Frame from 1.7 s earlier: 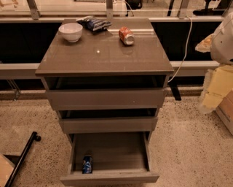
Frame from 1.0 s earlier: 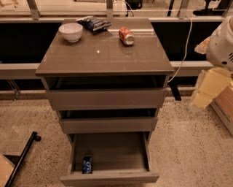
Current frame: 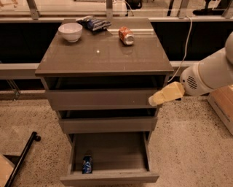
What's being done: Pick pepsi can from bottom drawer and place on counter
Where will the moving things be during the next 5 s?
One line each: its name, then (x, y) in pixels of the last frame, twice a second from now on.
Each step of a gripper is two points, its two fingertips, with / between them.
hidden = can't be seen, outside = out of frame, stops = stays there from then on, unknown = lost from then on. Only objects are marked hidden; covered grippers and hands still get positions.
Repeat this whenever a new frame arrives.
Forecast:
robot gripper with yellow fingers: (151, 102)/(182, 79) (138, 104)/(171, 92) (129, 107)/(162, 102) (120, 112)/(152, 112) (108, 119)/(138, 122) (97, 129)/(127, 131) (90, 136)/(120, 138) (87, 139)/(117, 141) (82, 142)/(112, 144) (76, 146)/(106, 148) (76, 149)/(105, 151)

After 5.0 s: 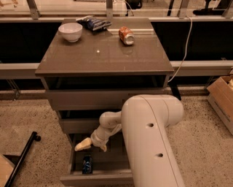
robot gripper with yellow fingers: (76, 149)/(105, 151) (73, 152)/(102, 154) (73, 156)/(102, 159) (75, 158)/(102, 164) (76, 159)/(102, 165) (76, 158)/(102, 165) (76, 159)/(100, 164) (76, 160)/(97, 164) (78, 160)/(93, 164) (79, 161)/(90, 164) (81, 159)/(91, 163)

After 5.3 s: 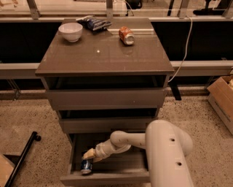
blue pepsi can: (87, 163) (93, 161) (102, 160) (111, 158) (118, 153) (126, 138) (131, 120) (127, 108) (128, 103) (132, 89) (131, 75)
robot gripper with yellow fingers: (84, 157)/(93, 161) (92, 156)/(99, 161) (102, 154)/(108, 160) (110, 152)/(117, 158) (115, 147)/(124, 151) (122, 133)/(132, 136) (125, 115)/(137, 117) (121, 104)/(134, 105) (121, 99)/(135, 100) (124, 86)/(140, 85) (122, 72)/(139, 69)

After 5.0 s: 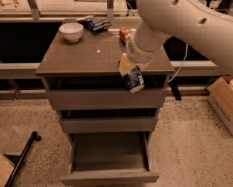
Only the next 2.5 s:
blue pepsi can: (131, 75) (131, 60) (128, 52) (124, 49) (121, 51) (118, 53)
robot gripper with yellow fingers: (122, 72)/(139, 69) (122, 58)/(139, 53) (119, 51)/(135, 45) (115, 47)/(130, 41) (112, 49)/(127, 43) (109, 51)/(123, 44)

